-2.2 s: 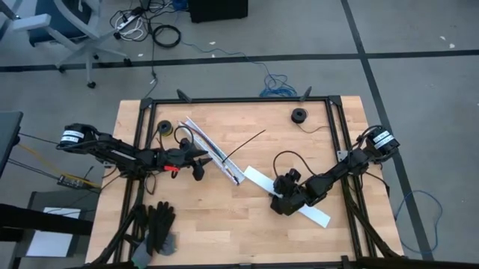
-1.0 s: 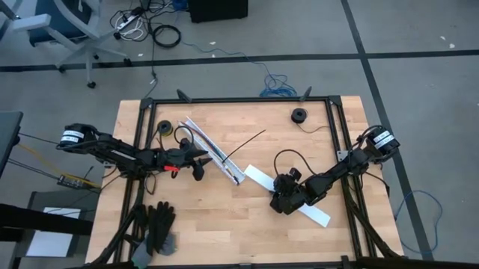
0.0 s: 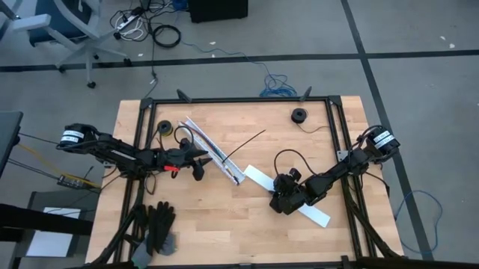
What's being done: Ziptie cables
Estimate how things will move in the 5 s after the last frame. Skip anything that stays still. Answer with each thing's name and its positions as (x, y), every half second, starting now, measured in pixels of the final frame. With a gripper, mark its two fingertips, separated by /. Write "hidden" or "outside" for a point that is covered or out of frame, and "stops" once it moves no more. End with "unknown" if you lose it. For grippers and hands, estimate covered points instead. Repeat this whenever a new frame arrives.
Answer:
white cable duct cover: (287, 196) (287, 196) (287, 196) (287, 198) (286, 201) (285, 204) (284, 205) stops
robot's right gripper: (272, 191)/(277, 184) (272, 192)/(277, 184) (272, 192)/(277, 185) (272, 192)/(277, 185) (273, 194)/(276, 188) (272, 195)/(278, 186) (270, 198)/(278, 185) (268, 204)/(275, 191) (269, 207)/(275, 194) (273, 208)/(280, 197) (272, 208)/(279, 196)

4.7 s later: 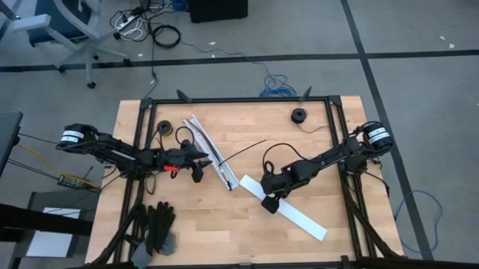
white cable duct cover: (283, 207) (283, 208) (290, 199) (297, 190) (299, 186) (297, 187) (297, 188) (302, 189) (297, 196) (282, 202) (268, 207)
robot's right gripper: (272, 208)/(279, 198) (273, 206)/(279, 194) (281, 196)/(288, 184) (286, 180)/(294, 168) (289, 173)/(301, 165) (284, 181)/(294, 173) (286, 182)/(293, 176) (289, 181)/(296, 175) (286, 186)/(293, 181) (270, 192)/(278, 187) (253, 200)/(260, 193)

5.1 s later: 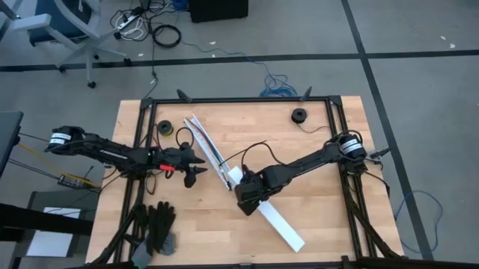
white cable duct cover: (266, 208) (266, 208) (267, 208) (274, 205) (277, 198) (276, 194) (274, 195) (273, 196) (271, 197) (269, 199) (267, 200)
black zip tie: (242, 152) (242, 152) (242, 150) (245, 143) (245, 142) (245, 142) (245, 143) stops
robot's left gripper: (205, 163)/(207, 169) (206, 171)/(207, 177) (214, 177)/(214, 183) (229, 177)/(229, 183) (229, 181)/(229, 186) (227, 181)/(227, 187) (227, 183)/(227, 188) (227, 184)/(226, 189) (227, 179)/(227, 185) stops
robot's right gripper: (253, 201)/(259, 194) (252, 202)/(259, 195) (252, 202)/(259, 195) (260, 199)/(266, 192) (263, 195)/(268, 187) (262, 190)/(267, 182) (262, 189)/(268, 181) (261, 190)/(266, 182) (258, 193)/(263, 185) (255, 194)/(261, 187) (254, 196)/(260, 189)

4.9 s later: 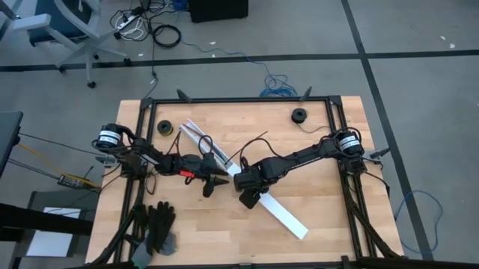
robot's left gripper: (229, 175)/(229, 181) (228, 177)/(228, 183) (231, 175)/(231, 181) (230, 177)/(230, 183) (229, 183)/(229, 189) (223, 179)/(222, 185) (213, 172)/(214, 178) (216, 167)/(216, 174) (214, 164)/(215, 170) (215, 164)/(217, 171) (218, 174)/(219, 181)
robot's right gripper: (254, 195)/(260, 188) (252, 197)/(259, 190) (252, 197)/(258, 190) (250, 195)/(257, 187) (248, 191)/(255, 182) (274, 196)/(282, 188) (282, 194)/(290, 188) (278, 193)/(285, 187) (286, 188)/(291, 183) (291, 194)/(292, 190) (280, 192)/(281, 188)

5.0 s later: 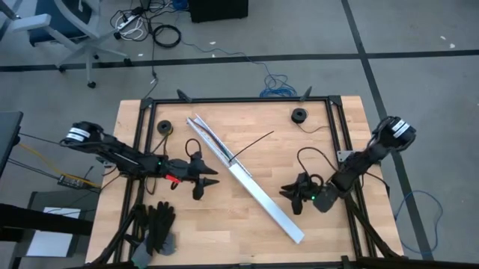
robot's right gripper: (280, 192)/(281, 188) (269, 193)/(271, 189) (262, 199)/(265, 190) (261, 201)/(264, 189) (256, 201)/(260, 188) (254, 200)/(258, 188) (255, 201)/(258, 189) (257, 200)/(261, 189) (258, 197)/(260, 191) (258, 196)/(258, 195) (258, 195)/(258, 195)

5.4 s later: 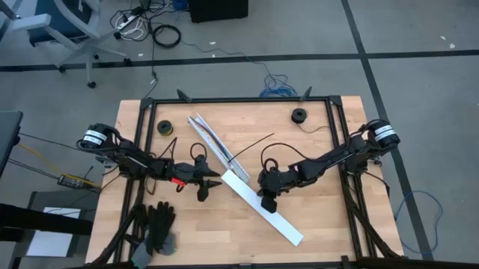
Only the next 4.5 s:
robot's left gripper: (221, 176)/(222, 182) (221, 178)/(222, 184) (219, 180)/(220, 186) (228, 182)/(228, 188) (231, 180)/(232, 187) stops
robot's right gripper: (257, 195)/(257, 195) (258, 189)/(258, 189) (258, 187)/(258, 187) (258, 182)/(258, 182) (259, 186)/(259, 186) (261, 190)/(261, 190) (263, 196)/(264, 192) (260, 193)/(265, 184) (256, 203)/(259, 194) (257, 202)/(263, 193)

